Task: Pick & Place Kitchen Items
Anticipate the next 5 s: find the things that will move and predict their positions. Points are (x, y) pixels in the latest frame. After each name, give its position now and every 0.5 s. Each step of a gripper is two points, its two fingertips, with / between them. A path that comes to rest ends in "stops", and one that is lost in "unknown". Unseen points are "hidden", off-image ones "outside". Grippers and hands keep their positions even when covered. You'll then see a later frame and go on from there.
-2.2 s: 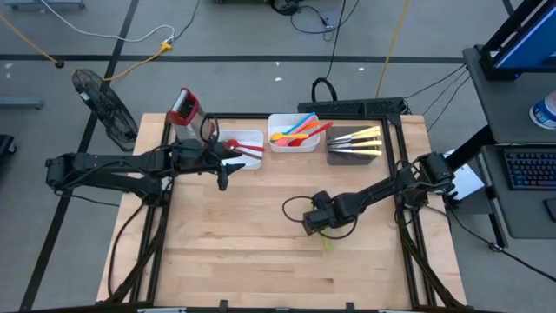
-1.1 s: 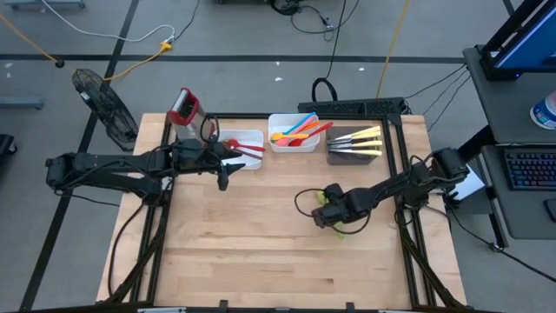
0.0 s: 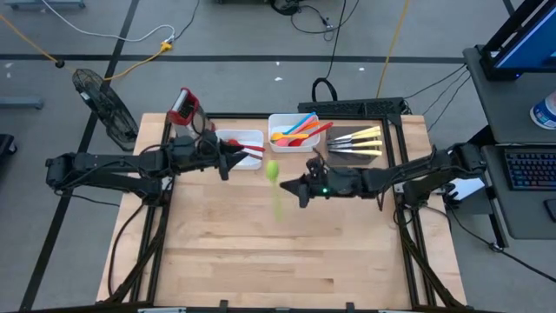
green plastic spoon: (275, 187) (275, 181) (275, 174) (275, 173) (275, 173) (275, 173) (275, 173) (275, 172) (274, 171) (272, 175) (289, 183)
robot's left gripper: (245, 147)/(248, 154) (244, 147)/(248, 153) (244, 148)/(248, 154) (231, 144)/(234, 152) (223, 148)/(226, 155) stops
robot's right gripper: (281, 186)/(281, 186) (281, 178)/(281, 178) (281, 176)/(281, 176) (275, 175)/(278, 169) (270, 182)/(275, 173) (273, 184)/(280, 175) (277, 180)/(285, 172) (277, 185)/(284, 178) (292, 193)/(299, 186) (297, 196)/(299, 194) (302, 193)/(304, 192)

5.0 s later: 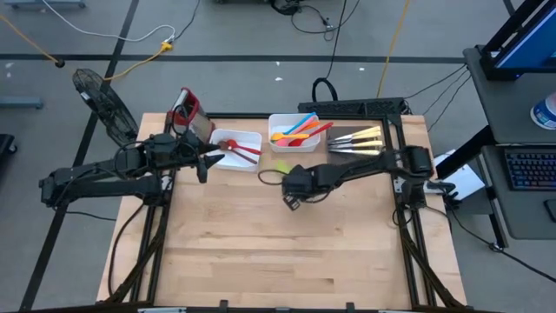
green plastic spoon: (289, 183) (278, 166) (268, 148) (259, 133) (261, 130) (263, 127) (261, 128) (258, 128) (252, 127) (250, 125) (248, 122)
robot's left gripper: (221, 146)/(225, 154) (221, 143)/(225, 151) (233, 142)/(236, 148) (251, 132)/(254, 139) (259, 132)/(260, 135) (269, 131)/(271, 135) (268, 132)/(271, 135) (267, 131)/(269, 134) (266, 129)/(266, 129) (265, 128)/(266, 128) (263, 123)/(264, 123)
robot's right gripper: (302, 193)/(304, 192) (297, 175)/(299, 172) (274, 146)/(276, 144) (274, 147)/(274, 145) (276, 139)/(277, 137) (275, 143)/(275, 140) (273, 143)/(273, 141) (268, 144)/(269, 141) (266, 140)/(267, 137) (268, 149)/(271, 137) (285, 157)/(287, 144)

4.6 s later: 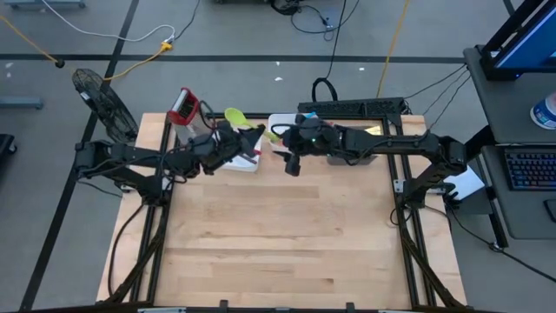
green plastic spoon: (249, 124) (248, 122) (252, 130) (253, 139) (251, 149) (249, 153) (245, 150) (241, 146) (236, 143) (236, 142) (243, 144)
robot's left gripper: (264, 126)/(265, 126) (263, 122)/(263, 122) (266, 132)/(266, 132) (266, 140)/(266, 139) (261, 145)/(261, 145) (262, 150)/(262, 149) (260, 148)/(260, 146) (255, 144)/(255, 143) (254, 143)/(253, 139) (256, 139)/(252, 130) (260, 128)/(254, 119)
robot's right gripper: (272, 150)/(275, 138) (287, 158)/(288, 145) (296, 146)/(299, 135) (302, 134)/(304, 123) (302, 133)/(304, 123) (302, 133)/(304, 123) (303, 133)/(305, 123) (303, 130)/(306, 120) stops

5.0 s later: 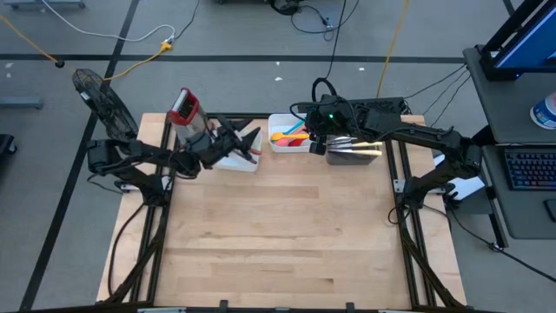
robot's left gripper: (260, 128)/(254, 119) (253, 109)/(244, 101) (242, 122)/(241, 124) (205, 129)/(212, 131) (181, 129)/(189, 131) (184, 135)/(192, 137) (191, 138)/(198, 141) (195, 144)/(201, 149) (213, 168)/(215, 177) (214, 172)/(216, 182) (214, 172)/(216, 183)
robot's right gripper: (303, 129)/(306, 119) (303, 129)/(306, 119) (306, 132)/(308, 122) (307, 135)/(309, 126) (323, 130)/(328, 122) (352, 131)/(357, 126) (349, 145)/(352, 139) (357, 154)/(359, 148) (356, 156)/(358, 149) stops

